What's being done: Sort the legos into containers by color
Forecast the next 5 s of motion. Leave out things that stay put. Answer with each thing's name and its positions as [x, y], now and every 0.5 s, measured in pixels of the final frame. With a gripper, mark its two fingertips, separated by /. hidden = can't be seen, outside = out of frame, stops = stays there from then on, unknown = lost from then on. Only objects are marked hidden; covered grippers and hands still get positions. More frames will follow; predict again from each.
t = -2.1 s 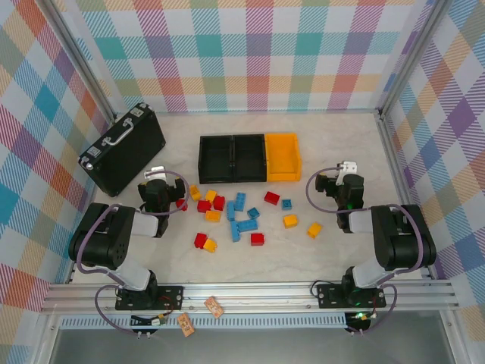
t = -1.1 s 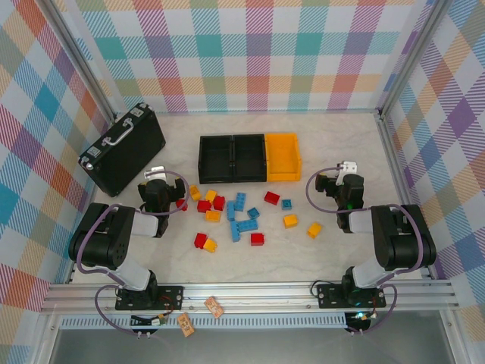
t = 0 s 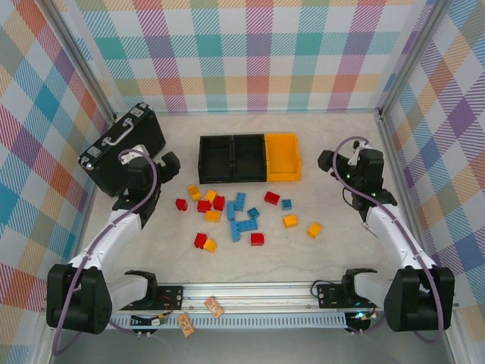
yellow lego brick: [290, 221] [290, 221] [290, 221] [288, 218] hidden hidden hidden hidden [283, 162] stops
robot's left gripper: [146, 170]/[169, 157] [186, 197]/[201, 190] [201, 216]/[216, 211] [201, 218]/[217, 213] [204, 216]/[219, 211] [207, 214]/[222, 210] [205, 214]/[221, 210] [206, 213]/[222, 208] [219, 208]/[236, 207] [233, 214]/[250, 219] [243, 219]/[258, 226]
robot's right gripper: [324, 155]/[343, 164] [298, 187]/[315, 192] [283, 216]/[302, 217] [282, 219]/[293, 218] [278, 181]/[289, 181] [278, 162]/[288, 163] [276, 164]/[288, 165] [278, 160]/[292, 162] [294, 185]/[313, 189] [309, 222]/[329, 231] [310, 224]/[322, 231]

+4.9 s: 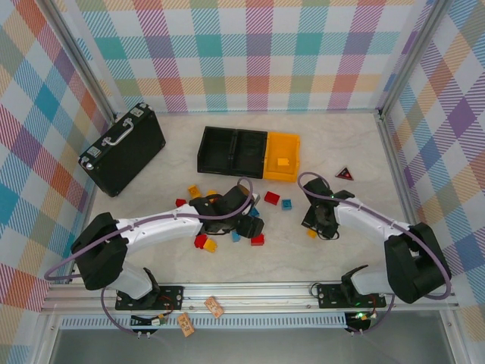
yellow lego brick: [314, 230] [312, 229] [296, 179] [280, 155] [275, 157] [274, 164] stops
robot's left gripper: [243, 220]/[258, 227] [243, 218]/[258, 225] [230, 209]/[247, 212] [222, 209]/[239, 210] [216, 208]/[233, 208] [208, 205]/[225, 203] [207, 205]/[225, 202] [205, 206]/[223, 203] [204, 206]/[222, 203] [204, 207]/[221, 204] [196, 209]/[215, 205]
robot's right gripper: [310, 225]/[322, 232] [311, 223]/[318, 226] [294, 174]/[301, 176] [278, 152]/[284, 154] [272, 155]/[280, 158] [272, 159]/[283, 163] [278, 175]/[289, 178] [287, 172]/[298, 175] [291, 164]/[299, 167] [293, 156]/[298, 157] [293, 156]/[306, 159]

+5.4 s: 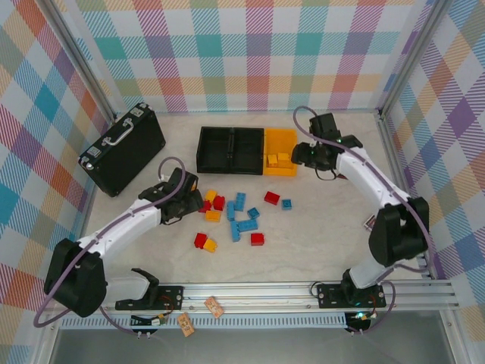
red lego brick: hidden hidden [181, 204] hidden hidden hidden hidden [252, 161] stops
robot's left gripper: [175, 208]/[195, 201] [170, 207]/[189, 201] [177, 205]/[186, 203] [177, 204]/[185, 202] [191, 185]/[200, 183] [230, 161]/[238, 160] [243, 156]/[250, 156] [243, 159]/[256, 158] [239, 160]/[253, 159] [218, 192]/[232, 190] [206, 208]/[221, 206]
robot's right gripper: [296, 158]/[311, 162] [285, 200]/[299, 202] [283, 200]/[296, 203] [279, 202]/[293, 205] [275, 203]/[288, 205] [278, 207]/[291, 210] [279, 207]/[292, 211] [280, 207]/[293, 211] [281, 208]/[295, 211] [276, 204]/[291, 207] [263, 192]/[283, 194]

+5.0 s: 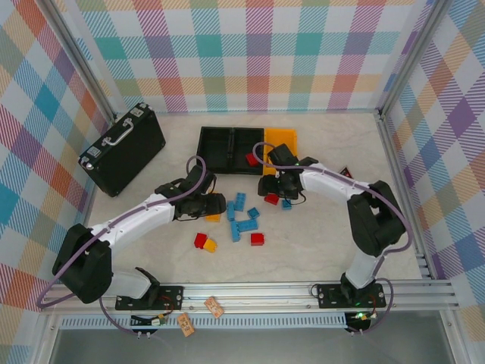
red lego brick: [271, 198] [269, 199] [267, 200] [262, 190] [256, 178] [249, 168] [243, 160] stops
robot's left gripper: [206, 208]/[221, 206] [205, 211]/[220, 208] [205, 211]/[220, 208] [205, 210]/[220, 207] [204, 207]/[219, 203] [202, 209]/[217, 206] [201, 210]/[216, 206] [198, 212]/[214, 208] [192, 225]/[208, 220] [192, 237]/[210, 233] [189, 241]/[204, 238]
robot's right gripper: [263, 192]/[283, 194] [258, 195]/[276, 193] [261, 202]/[272, 200] [262, 196]/[268, 195] [244, 157]/[251, 156] [242, 152]/[248, 153] [239, 156]/[248, 158] [238, 154]/[249, 155] [247, 183]/[261, 183] [255, 208]/[268, 208] [251, 211]/[263, 210]

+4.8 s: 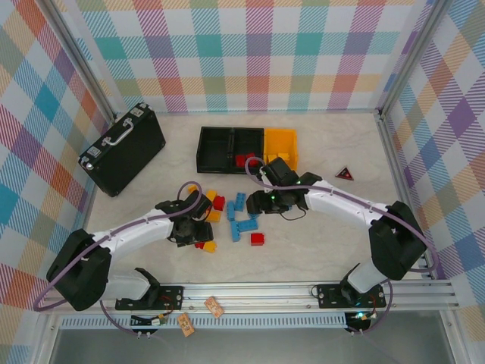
red lego brick: [200, 242] [196, 242] [201, 229] [222, 195] hidden hidden hidden hidden [254, 143] stops
robot's left gripper: [190, 240]/[207, 237] [192, 239]/[200, 238] [196, 230]/[203, 228] [216, 193]/[223, 192] [240, 159]/[248, 159] [246, 145]/[253, 144] [246, 146]/[255, 145] [244, 147]/[255, 146] [231, 156]/[243, 155] [206, 189]/[220, 189] [193, 205]/[210, 205]
robot's right gripper: [250, 209]/[263, 208] [249, 211]/[262, 210] [247, 213]/[259, 213] [259, 204]/[272, 204] [275, 203]/[288, 206] [279, 205]/[293, 208] [282, 206]/[296, 210] [281, 206]/[295, 210] [280, 206]/[294, 210] [265, 211]/[279, 213] [253, 213]/[267, 213]

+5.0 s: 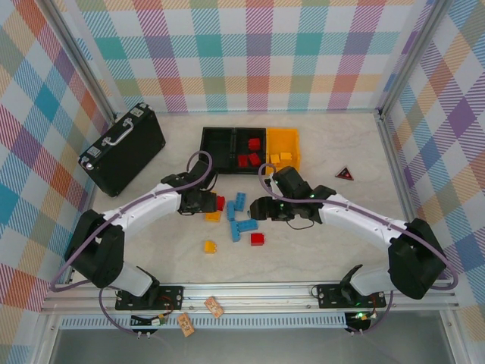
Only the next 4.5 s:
robot's left gripper: [193, 205]/[210, 205] [193, 208]/[209, 207] [193, 209]/[206, 208] [195, 209]/[205, 208] [193, 200]/[204, 199] [218, 173]/[228, 171] [241, 152]/[251, 151] [247, 147]/[257, 147] [246, 151]/[259, 150] [243, 151]/[258, 150]
robot's right gripper: [253, 213]/[267, 213] [253, 213]/[267, 213] [253, 212]/[268, 213] [254, 213]/[268, 214] [256, 212]/[270, 212] [264, 200]/[279, 202] [272, 203]/[287, 205] [279, 203]/[294, 207] stops

